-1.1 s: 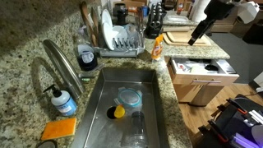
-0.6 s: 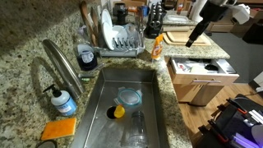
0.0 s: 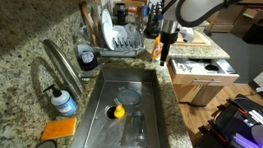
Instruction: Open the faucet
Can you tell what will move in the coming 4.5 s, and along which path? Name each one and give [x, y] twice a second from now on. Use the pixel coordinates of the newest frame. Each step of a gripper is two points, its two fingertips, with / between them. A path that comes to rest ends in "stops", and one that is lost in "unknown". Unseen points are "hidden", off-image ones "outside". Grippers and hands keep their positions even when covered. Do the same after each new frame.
black robot gripper: [162, 66]/[162, 63] [150, 76]/[150, 72] [141, 84]/[141, 80] [128, 84]/[129, 81] [116, 83]/[117, 81] [105, 83]/[108, 80] [102, 87]/[105, 84] [99, 86]/[101, 83] [95, 85]/[98, 83] [92, 85]/[96, 82]

